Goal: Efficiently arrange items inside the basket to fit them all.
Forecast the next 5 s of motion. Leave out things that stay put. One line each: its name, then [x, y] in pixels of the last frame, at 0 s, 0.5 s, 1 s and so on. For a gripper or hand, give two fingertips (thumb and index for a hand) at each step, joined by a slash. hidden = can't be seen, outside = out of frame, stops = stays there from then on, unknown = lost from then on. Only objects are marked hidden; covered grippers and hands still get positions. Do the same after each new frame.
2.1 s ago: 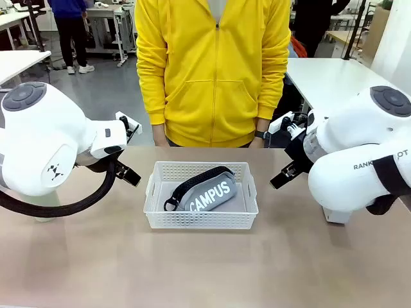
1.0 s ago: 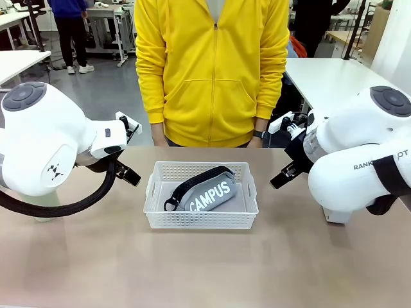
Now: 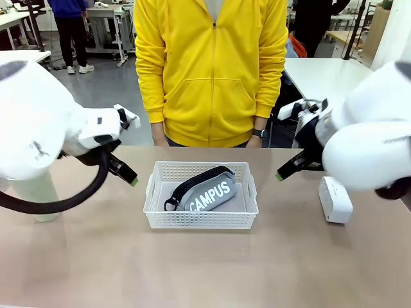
gray CAMPUS pencil case: [204, 191] [204, 191] [204, 191] [213, 189] [225, 187] [229, 187] [231, 189] stops
hand on the left: [170, 154]/[164, 164] [170, 154]/[164, 164] [177, 143]/[172, 147] [199, 150]/[193, 159] [226, 162]/[218, 179] [205, 160]/[198, 175] [172, 155]/[166, 166] [153, 155]/[148, 164] [150, 157]/[145, 167] [151, 158]/[145, 167] [160, 154]/[154, 164]
hand on the right: [243, 154]/[249, 164] [243, 154]/[249, 164] [236, 140]/[238, 146] [228, 139]/[234, 150] [221, 142]/[231, 159] [228, 146]/[236, 162] [237, 151]/[244, 162] [213, 153]/[216, 162] [223, 155]/[227, 164] [223, 152]/[227, 162] [230, 155]/[235, 164]
robot's left gripper: [134, 184]/[113, 169] [86, 135]/[67, 137] outside outside outside stops
robot's right gripper: [300, 165]/[277, 178] [360, 149]/[339, 142] outside outside outside outside outside outside/[396, 153] [402, 175]/[359, 171] [400, 174]/[358, 170] [380, 180]/[342, 176]

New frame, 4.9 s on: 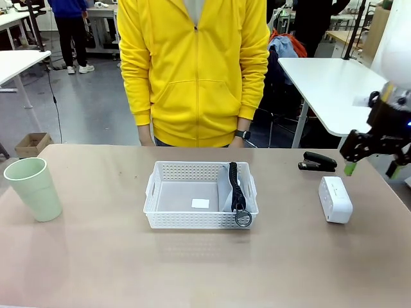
white rectangular power strip: [335, 200] [335, 200] [335, 200] [335, 200] [335, 200] [333, 201] [335, 198] [342, 190] [363, 173] [363, 173] [356, 167]
hand on the left: [157, 155]/[152, 164] [169, 154]/[163, 164] stops
hand on the right: [227, 155]/[231, 164] [242, 155]/[247, 164] [245, 156]/[250, 165] [245, 157]/[250, 166] [245, 156]/[250, 166] stops
robot's right gripper: [389, 177]/[349, 173] [361, 186]/[327, 182] [349, 205]/[317, 200] [345, 209]/[313, 202] [333, 209]/[322, 207] [328, 207]/[327, 207] [337, 207]/[319, 203] [346, 193]/[328, 192] [362, 178]/[347, 177] [363, 177]/[349, 176] [356, 172]/[341, 172]

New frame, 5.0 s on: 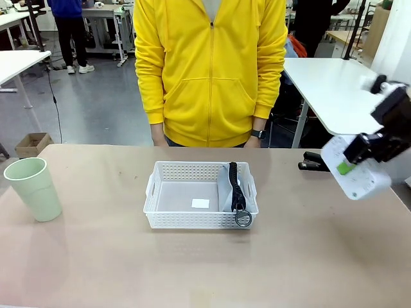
white rectangular power strip: [356, 167] [278, 150] [214, 151] [191, 168] [193, 171] [194, 184] [194, 192] stops
hand on the left: [170, 154]/[164, 164] [168, 154]/[162, 164] [166, 154]/[160, 164] [165, 154]/[158, 164] [165, 154]/[159, 164] [166, 154]/[160, 164] [168, 155]/[162, 166] [170, 158]/[165, 170] [173, 160]/[168, 173] [176, 162]/[171, 177] [178, 164]/[175, 181]
hand on the right: [242, 155]/[247, 165] [242, 155]/[247, 165] [242, 156]/[247, 165] [242, 156]/[247, 166] [242, 156]/[248, 166] [243, 157]/[248, 166] [238, 157]/[244, 168] [230, 158]/[236, 171] [222, 159]/[228, 174] [213, 159]/[220, 177] [205, 160]/[212, 180]
robot's right gripper: [356, 172]/[341, 172] [272, 138]/[258, 143] [213, 152]/[201, 159] [198, 165]/[187, 172] [199, 166]/[188, 173] [200, 186]/[190, 193] [195, 195]/[185, 202] [197, 194]/[184, 203] [202, 190]/[184, 203] [218, 166]/[199, 178] [232, 151]/[212, 158]

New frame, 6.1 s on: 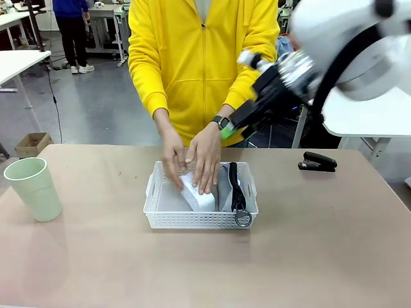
white rectangular power strip: [196, 192] [214, 191] stops
hand on the left: [184, 169]/[182, 189] [200, 168]/[203, 182] [187, 127]/[191, 139] [162, 150]/[159, 159] [138, 154]/[133, 164] [148, 153]/[143, 163] [152, 154]/[146, 163] [165, 154]/[159, 163] [170, 153]/[164, 163] stops
hand on the right: [187, 162]/[195, 186] [201, 157]/[208, 182] [207, 127]/[206, 145] [225, 148]/[228, 159] [223, 152]/[229, 162] [223, 154]/[228, 164] [228, 154]/[233, 164] [236, 155]/[241, 165] [241, 156]/[246, 166] stops
robot's right gripper: [240, 140]/[221, 140] [319, 119]/[329, 93] [362, 162]/[385, 137] [364, 157]/[389, 133] [363, 158]/[389, 133] [364, 158]/[389, 133] [355, 160]/[368, 137] [344, 132]/[323, 117] [373, 151]/[340, 149] [363, 144]/[332, 142] [352, 141]/[323, 137]

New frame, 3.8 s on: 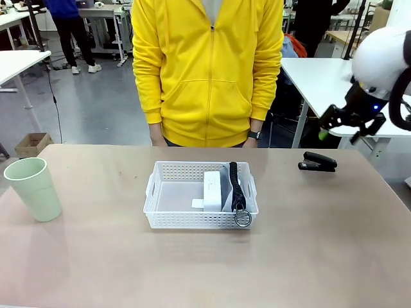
robot's right gripper: [349, 142]/[320, 135] [376, 149]/[343, 149] [354, 142]/[325, 139] [353, 143]/[324, 140] [351, 145]/[323, 142] [353, 145]/[337, 153] [342, 137]/[346, 154] [326, 135]/[336, 153] [328, 135]/[336, 153] [317, 147]/[325, 161] [312, 164]/[321, 175]

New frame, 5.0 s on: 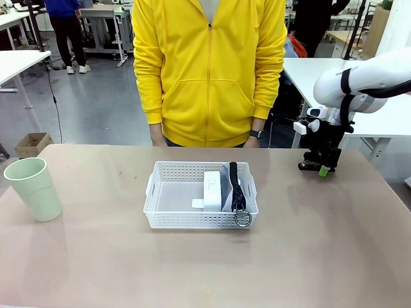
black stapler: [318, 162] [318, 163] [318, 164] [318, 164] [320, 164] [321, 164] [317, 157] [314, 161] [300, 170] [267, 168] [234, 166]
robot's right gripper: [312, 164]/[321, 175] [310, 167]/[319, 178] [309, 165]/[316, 176] [314, 168]/[315, 171] [318, 167]/[321, 172] [318, 167]/[321, 171] [314, 148]/[316, 153] [304, 172]/[310, 177] [306, 172]/[312, 178] [300, 172]/[305, 177] [257, 169]/[258, 174]

